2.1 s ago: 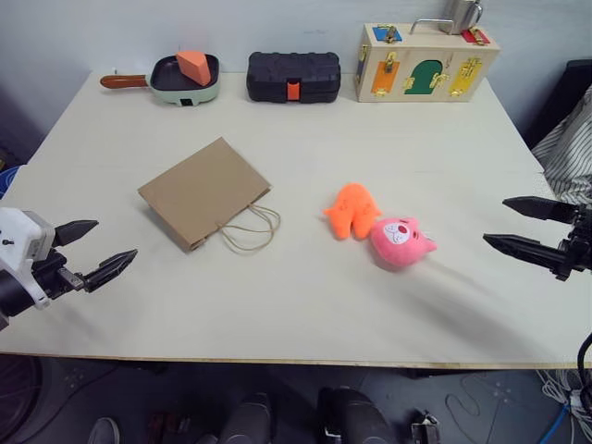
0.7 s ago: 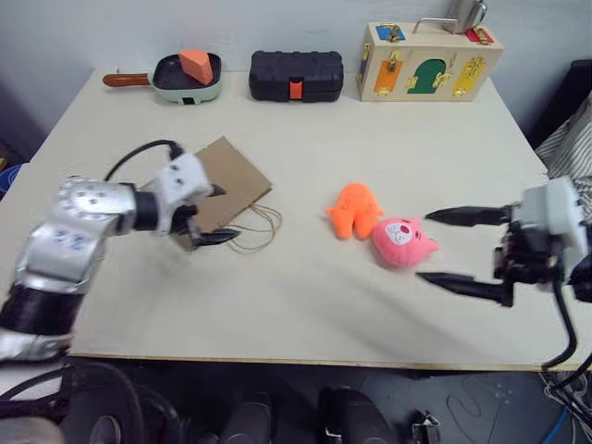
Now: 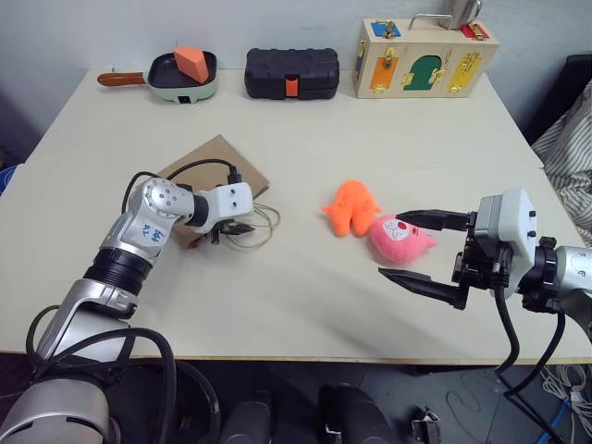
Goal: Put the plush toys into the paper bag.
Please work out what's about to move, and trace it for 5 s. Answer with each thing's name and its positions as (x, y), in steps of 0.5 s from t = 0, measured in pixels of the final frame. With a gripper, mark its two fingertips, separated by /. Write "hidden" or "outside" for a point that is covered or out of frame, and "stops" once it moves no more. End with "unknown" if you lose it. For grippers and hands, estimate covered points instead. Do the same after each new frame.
brown paper bag: (205, 193) (218, 194) (249, 212) (263, 220) (254, 218) (253, 218) (251, 228) (243, 241) (235, 241) (242, 238) (252, 233)
orange plush toy: (353, 207) (353, 207) (353, 207) (350, 206) (342, 203) (339, 203) (336, 202) stops
pink plush toy: (402, 239) (402, 239) (402, 239) (398, 236) (390, 232) (388, 230) (385, 229) (382, 228) (382, 228) (379, 228) (376, 228)
left gripper: (252, 216)/(255, 228) (270, 203)/(272, 207) (298, 195)/(299, 199) (312, 194)/(312, 198) (304, 192)/(304, 197) (298, 172)/(299, 177) (304, 170)/(305, 175) (309, 181)/(309, 186) (298, 149)/(298, 154) (309, 173)/(309, 178) (311, 179)/(311, 184)
right gripper: (395, 216)/(377, 270) (396, 217)/(378, 270) (361, 219)/(352, 244) (313, 222)/(312, 226) (283, 222)/(282, 225) (271, 222)/(270, 226) (259, 221)/(258, 226) (250, 221)/(249, 225) (252, 232)/(251, 237) (245, 231)/(244, 235) (232, 231)/(232, 235)

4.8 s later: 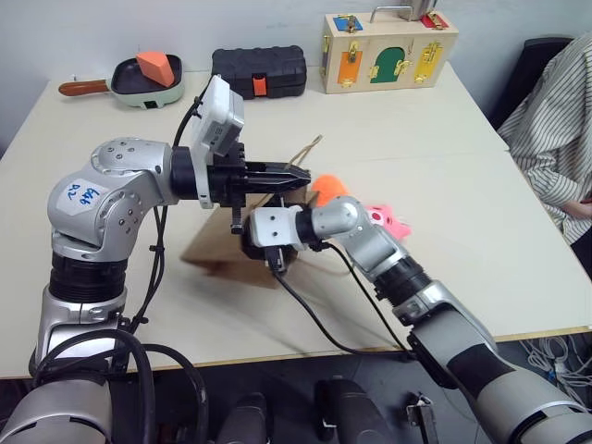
brown paper bag: (249, 232) (257, 233) (258, 225) (266, 221) (265, 218) (264, 216) (263, 216) (259, 208) (259, 204) (260, 206) (262, 209)
orange plush toy: (332, 201) (332, 201) (336, 200) (339, 199) (340, 199) (340, 199) (340, 194) (369, 153) (328, 179) (291, 204) (271, 221)
left gripper: (311, 175)/(311, 179) (311, 185)/(311, 190) (301, 154)/(301, 158) (302, 166)/(302, 171) (289, 173)/(289, 178) (284, 181)/(284, 186) (285, 181)/(285, 186) (290, 163)/(290, 167) (298, 154)/(298, 159) (301, 153)/(301, 157) (304, 154)/(304, 159)
right gripper: (235, 233)/(235, 238) (228, 227)/(227, 231) (232, 226)/(231, 230) (254, 226)/(253, 230) (323, 201)/(318, 210) (355, 181)/(338, 200) (343, 186)/(332, 195) (374, 143)/(365, 152) (332, 168)/(321, 180) (293, 191)/(280, 204) (299, 195)/(276, 221)

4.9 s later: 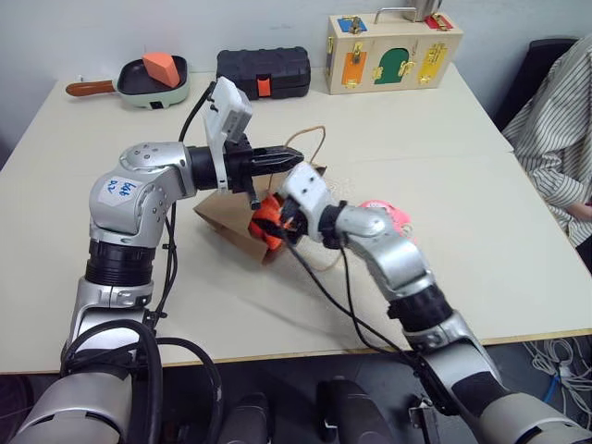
brown paper bag: (261, 208) (265, 210) (265, 211) (265, 211) (255, 215) (244, 218) (237, 221) (243, 220) (243, 220) (241, 219) (257, 212)
orange plush toy: (270, 221) (273, 221) (274, 222) (276, 222) hidden hidden hidden (270, 221) (270, 221) (270, 220) (280, 207)
pink plush toy: (381, 223) (384, 223) (382, 224) (311, 217) (301, 213) (290, 209) (282, 205) (283, 206) (284, 207) (285, 210) (290, 192)
left gripper: (303, 154)/(303, 158) (305, 155)/(305, 160) (306, 155)/(306, 160) (309, 151)/(309, 155) (308, 151)/(308, 156) (306, 152)/(306, 157) (305, 153)/(305, 157) (297, 159)/(297, 164) (296, 161)/(296, 166) (299, 160)/(299, 164) (301, 142)/(301, 146)
right gripper: (273, 195)/(252, 220) (403, 195)/(375, 227) (390, 215)/(374, 232) (321, 213)/(314, 225) (307, 204)/(299, 223) (293, 195)/(284, 222) (281, 187)/(272, 221) (335, 204)/(316, 233) (351, 223)/(332, 236) (334, 231)/(326, 236) (337, 196)/(334, 199)

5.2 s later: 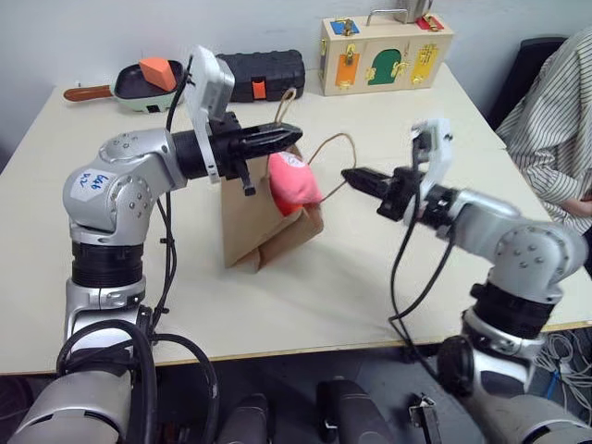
brown paper bag: (268, 207) (314, 186) (298, 195) (285, 199) (286, 201) (286, 203) (289, 201) (288, 195) (285, 190) (286, 188) (277, 184)
orange plush toy: (287, 198) (326, 187) (310, 198) (299, 203) (299, 204) (299, 205) (301, 204) (302, 199) (302, 195) (301, 191) (290, 187)
pink plush toy: (293, 179) (298, 170) (281, 191) (268, 203) (268, 206) (268, 209) (270, 207) (271, 198) (270, 191) (271, 188) (266, 184)
left gripper: (302, 130)/(302, 134) (289, 115)/(290, 119) (273, 134)/(275, 137) (265, 142)/(266, 146) (236, 169)/(245, 187) (208, 196)/(223, 227) (202, 205)/(224, 242) (233, 209)/(260, 241) (254, 209)/(286, 237) (242, 206)/(275, 232) (252, 194)/(285, 220)
right gripper: (343, 170)/(341, 174) (384, 122)/(382, 127) (375, 146)/(372, 152) (364, 154)/(359, 163) (353, 183)/(350, 190) (342, 213)/(340, 218) (324, 227)/(324, 231) (306, 231)/(305, 236) (289, 233)/(288, 238) (312, 228)/(312, 232) (296, 211)/(295, 214)

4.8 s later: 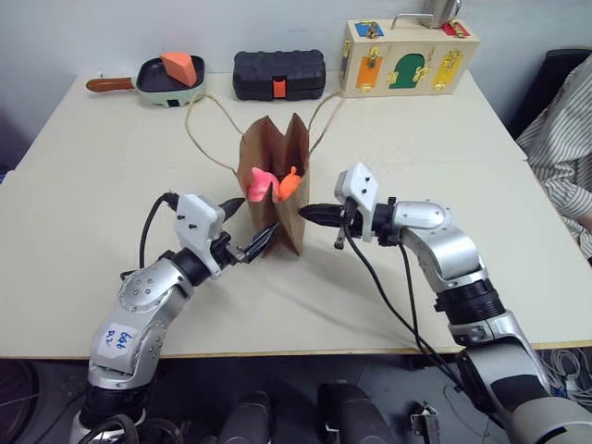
brown paper bag: (276, 186) (280, 181) (280, 179) (285, 178) (308, 189) (336, 201) (340, 228) (332, 236) (327, 228) (320, 227) (317, 228)
orange plush toy: (290, 188) (290, 186) (288, 183) hidden (320, 200) hidden (327, 252) (320, 246) hidden hidden hidden
pink plush toy: (264, 187) (270, 180) (269, 177) (276, 175) hidden hidden (331, 237) (327, 234) (324, 226) stops
left gripper: (246, 198)/(279, 223) (262, 188)/(294, 215) (258, 189)/(284, 206) (265, 195)/(274, 200) (285, 204)/(289, 208) (324, 178)/(327, 182) (307, 209)/(308, 214) (271, 220)/(271, 225) (262, 196)/(262, 202) (229, 190)/(232, 210) (192, 200)/(196, 239)
right gripper: (300, 210)/(299, 214) (291, 212)/(290, 216) (287, 213)/(286, 216) (290, 212)/(289, 216) (364, 211)/(359, 244) (416, 221)/(405, 271) (431, 235)/(420, 291) (427, 234)/(420, 291) (421, 230)/(418, 287) (427, 223)/(422, 279) (438, 210)/(432, 266)

